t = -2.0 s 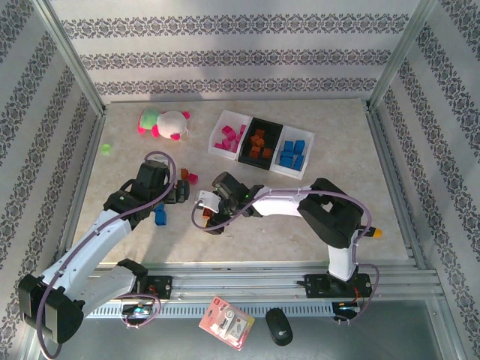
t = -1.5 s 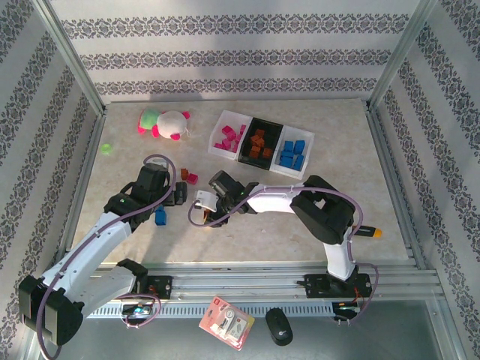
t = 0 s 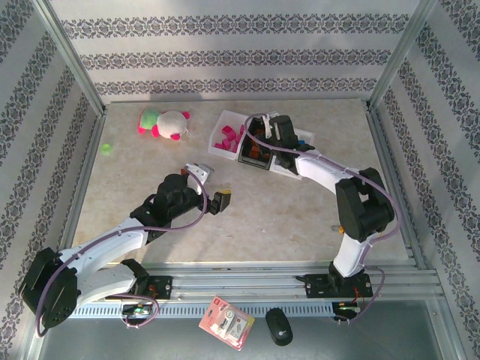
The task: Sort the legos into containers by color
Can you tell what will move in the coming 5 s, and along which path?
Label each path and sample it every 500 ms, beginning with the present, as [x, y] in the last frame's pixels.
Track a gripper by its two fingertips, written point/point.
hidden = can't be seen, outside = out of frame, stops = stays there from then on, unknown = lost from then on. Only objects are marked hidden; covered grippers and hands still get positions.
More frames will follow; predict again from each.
robot's left gripper: [208, 177]/[229, 192] [207, 177]/[229, 191] [194, 174]/[219, 184] [177, 176]/[201, 179] [182, 179]/[198, 181] [185, 172]/[201, 174] [184, 176]/[201, 178] [187, 178]/[200, 180] [192, 174]/[199, 175] [211, 139]/[218, 140] [220, 121]/[228, 123]
robot's right gripper: [260, 137]/[266, 136] [266, 130]/[272, 130] [260, 133]/[281, 132] [240, 159]/[262, 151] [235, 170]/[257, 159] [238, 171]/[259, 161] [239, 172]/[261, 161] [239, 173]/[260, 163] [237, 173]/[258, 162] [236, 175]/[256, 164] [240, 174]/[261, 162]

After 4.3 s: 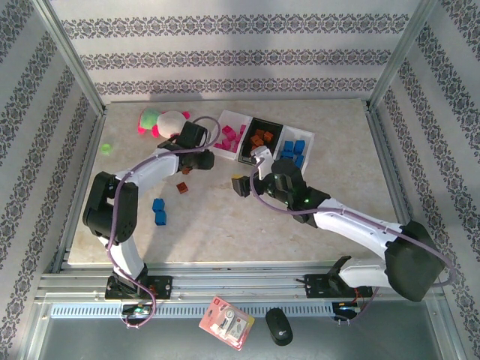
robot's left gripper: [202, 161]/[209, 161] [220, 123]/[227, 124] [218, 123]/[230, 126] [200, 126]/[224, 133] [155, 150]/[183, 150] [133, 165]/[162, 159] [132, 169]/[161, 163] [140, 172]/[167, 166] [171, 166]/[197, 168] [203, 166]/[226, 180] [202, 165]/[225, 180]
robot's right gripper: [234, 176]/[254, 164] [237, 174]/[257, 163] [240, 174]/[261, 163] [237, 176]/[257, 165] [200, 186]/[218, 171] [177, 192]/[194, 180] [181, 191]/[189, 186] [190, 193]/[196, 190] [225, 162]/[231, 161] [257, 139]/[264, 139] [251, 137]/[267, 138]

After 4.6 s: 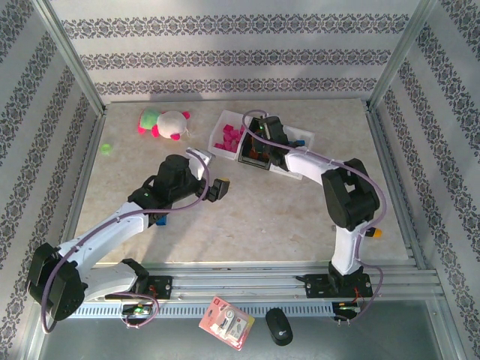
robot's left gripper: [205, 166]/[227, 181] [199, 166]/[223, 180] [175, 171]/[201, 186] [163, 179]/[190, 193] [163, 179]/[190, 193] [164, 181]/[191, 195] [182, 177]/[207, 191] [198, 174]/[222, 188] [176, 176]/[202, 183] [146, 194]/[170, 192] [148, 203]/[169, 202]
robot's right gripper: [258, 138]/[264, 138] [248, 137]/[265, 137] [199, 153]/[215, 145] [177, 164]/[192, 156] [178, 169]/[189, 163] [183, 168]/[190, 165] [217, 149]/[223, 147] [254, 142]/[262, 141] [245, 138]/[264, 134] [217, 178]/[231, 164] [208, 194]/[221, 177]

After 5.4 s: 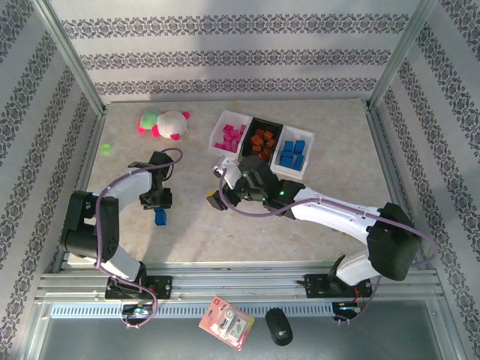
blue lego brick: [158, 205] hidden hidden hidden hidden [293, 142] stops
robot's left gripper: [154, 207]/[164, 207] [164, 187]/[171, 187] [225, 154]/[231, 155] [273, 146]/[280, 147] [278, 137]/[293, 143] [250, 132]/[276, 142] [180, 172]/[209, 178] [146, 211]/[174, 210] [149, 222]/[166, 221] [153, 224]/[165, 223] [155, 221]/[162, 220]
robot's right gripper: [208, 194]/[221, 177] [218, 192]/[232, 174] [253, 185]/[271, 169] [266, 186]/[286, 172] [268, 187]/[287, 174] [256, 195]/[274, 180] [226, 205]/[242, 183] [211, 212]/[224, 187] [211, 212]/[224, 187] [213, 212]/[225, 187] [215, 213]/[228, 188]

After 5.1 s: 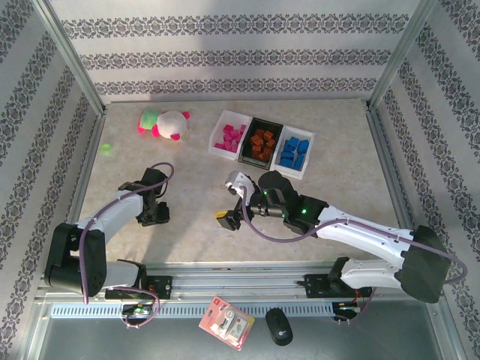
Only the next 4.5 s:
robot's left gripper: [155, 221]/[162, 220] [174, 195]/[181, 195] [238, 160]/[245, 162] [274, 145]/[280, 147] [282, 146]/[288, 148] [278, 141]/[299, 150] [249, 127]/[275, 139] [155, 158]/[184, 163] [132, 180]/[160, 180] [138, 173]/[163, 172]
robot's right gripper: [216, 213]/[229, 188] [221, 208]/[235, 183] [250, 193]/[272, 172] [276, 184]/[303, 173] [292, 180]/[320, 176] [294, 180]/[322, 177] [300, 176]/[328, 176] [308, 169]/[335, 170] [315, 168]/[342, 171] [315, 169]/[340, 171]

